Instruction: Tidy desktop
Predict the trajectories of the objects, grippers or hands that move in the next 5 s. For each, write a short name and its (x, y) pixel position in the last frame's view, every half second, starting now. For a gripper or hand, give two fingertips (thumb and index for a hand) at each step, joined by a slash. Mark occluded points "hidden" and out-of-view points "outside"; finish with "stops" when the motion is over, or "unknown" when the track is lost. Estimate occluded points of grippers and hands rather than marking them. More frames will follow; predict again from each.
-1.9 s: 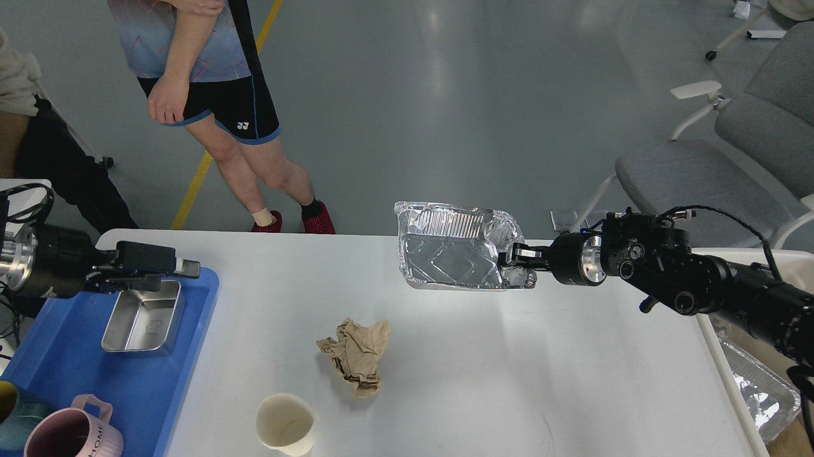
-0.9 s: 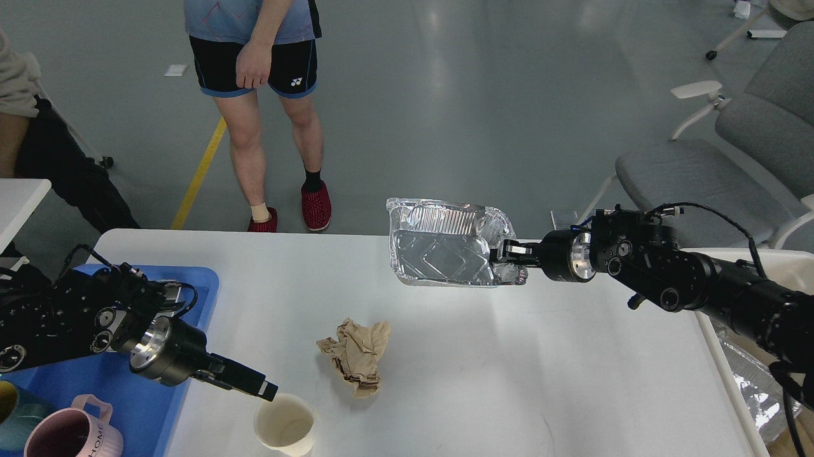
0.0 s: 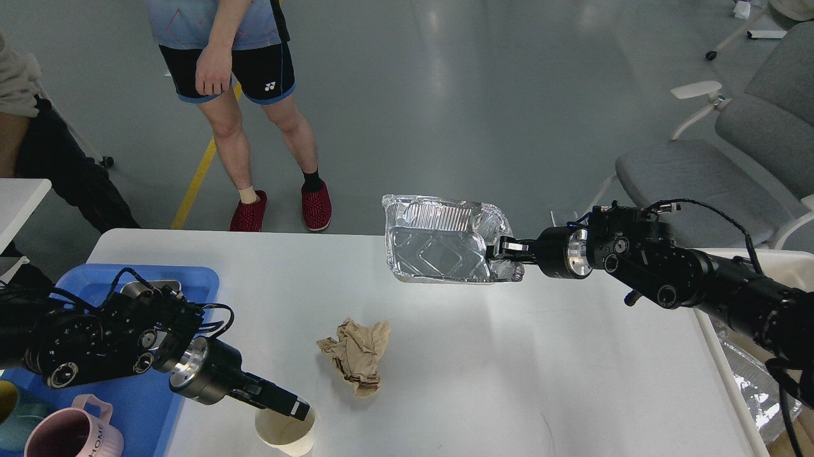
white paper cup: (287, 427) (290, 430) (293, 429) (293, 424) (259, 341) (202, 294) (179, 235) (199, 196) (237, 164) (339, 163) (392, 180)
human hand on the right: (229, 86)/(219, 95) (193, 88)/(184, 97) (190, 90)/(181, 99) (211, 93)/(201, 100) (189, 87)/(195, 98) (208, 92)/(199, 100) (199, 92)/(189, 99) (198, 92)/(189, 99) (198, 92)/(189, 100) outside outside
robot's left gripper: (308, 410)/(282, 400) (299, 414)/(288, 409) (285, 420)/(285, 420) (282, 418)/(281, 418) (250, 337)/(250, 337) (181, 280)/(181, 280) (161, 227)/(161, 227) (158, 194)/(158, 194) (209, 159)/(209, 159) (339, 157)/(339, 156) (435, 180)/(434, 180)
robot's right gripper: (484, 250)/(484, 250) (482, 251)/(482, 251) (482, 251)/(482, 251) (482, 251)/(482, 251) (483, 254)/(483, 254) (480, 254)/(480, 254) (481, 255)/(481, 255) (479, 254)/(479, 254) (473, 254)/(473, 254) (471, 248)/(471, 248) (467, 246)/(467, 246)

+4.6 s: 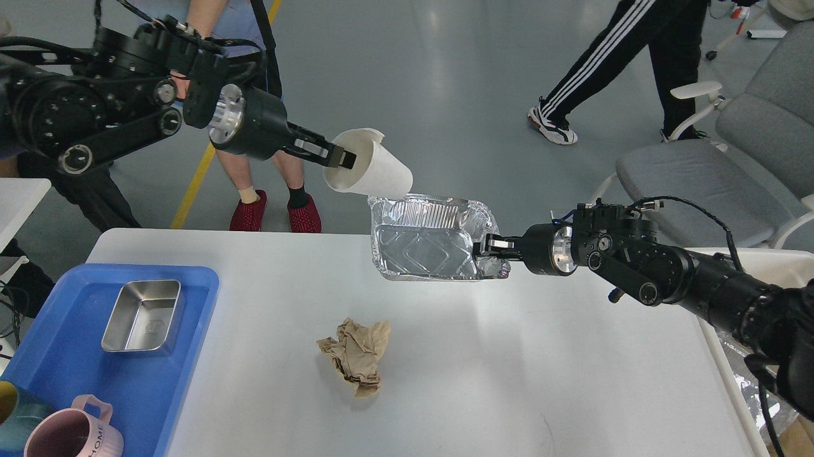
white paper cup: (369, 166) (398, 184) (428, 201) (439, 217) (441, 228) (443, 239) stops
robot's left gripper: (369, 158)/(369, 158) (446, 187)/(445, 186) (437, 199)/(436, 199) (434, 212)/(407, 205) (450, 203)/(410, 197) (418, 136)/(379, 135) (277, 93)/(242, 104) (257, 162)/(225, 173) (308, 288)/(277, 286) (338, 324)/(307, 317) (364, 340)/(336, 333)

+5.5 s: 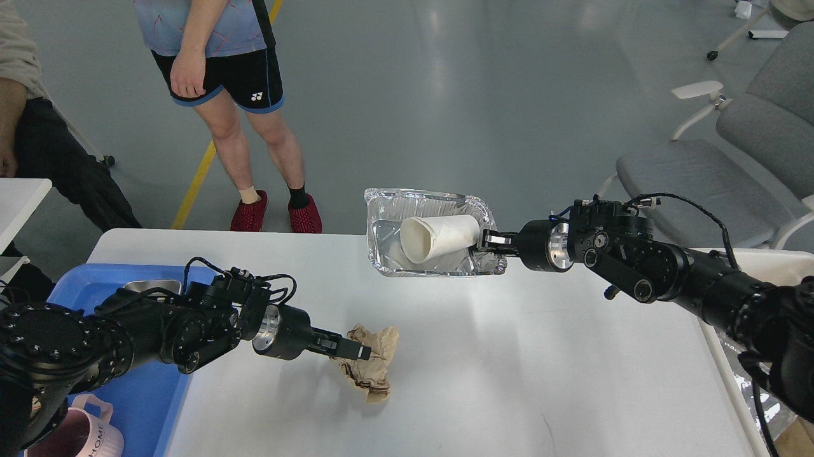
crumpled brown paper: (368, 361) (368, 363) (358, 342) (320, 303) (273, 258) (211, 163) (238, 163) (340, 177) (413, 194) stops
robot's left gripper: (367, 349)/(355, 346) (356, 352)/(356, 352) (347, 334)/(347, 334) (307, 294)/(307, 294) (256, 242)/(256, 242) (197, 151)/(197, 151) (223, 152)/(223, 152) (324, 166)/(324, 166) (414, 188)/(413, 188) (422, 187)/(389, 175) (419, 177)/(384, 165)

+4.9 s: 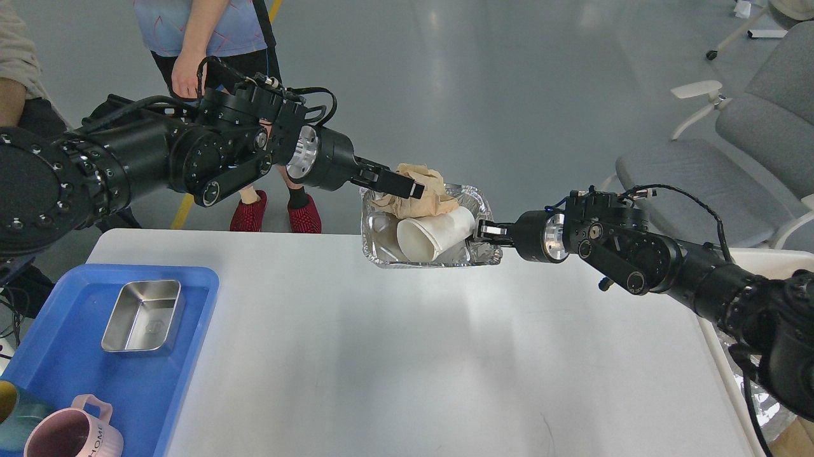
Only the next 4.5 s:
aluminum foil tray: (429, 225) (433, 224) (436, 227) (442, 227) (474, 215) (634, 241) (762, 301) (759, 369) (757, 395) hidden
white paper cup: (436, 234) (441, 234) (442, 237) (448, 236) (479, 224) (636, 250) (767, 297) hidden hidden hidden
crumpled brown paper: (417, 192) (421, 193) (423, 196) (430, 197) (466, 185) (645, 218) (792, 288) (770, 367) (762, 397) (762, 397)
human hand on the right: (203, 91)/(195, 99) (202, 90)/(192, 98) (202, 86)/(192, 94) (180, 90)/(170, 96) (166, 92)/(156, 99) (170, 93)/(159, 101) (183, 95)/(172, 103) (212, 95)/(201, 103) (201, 95)/(190, 102) (177, 94)/(168, 100)
human hand on the left: outside (17, 165)/(6, 175) (18, 165)/(6, 175) (11, 165)/(3, 175) (17, 167)/(25, 176) (32, 197)/(42, 204) (42, 214)/(54, 222) (47, 219)/(63, 220) stops
robot's left gripper: (422, 187)/(386, 174) (343, 84)/(313, 101) (228, 69)/(237, 111) (149, 111)/(186, 148) (140, 120)/(185, 152) (130, 120)/(175, 153) (127, 126)/(172, 158) stops
robot's right gripper: (464, 233)/(464, 233) (468, 233)/(468, 233) (472, 237)/(472, 237) (478, 238)/(478, 238) (499, 231)/(499, 231) (668, 256)/(668, 256) (810, 353)/(813, 361) outside outside (687, 175)/(653, 214)

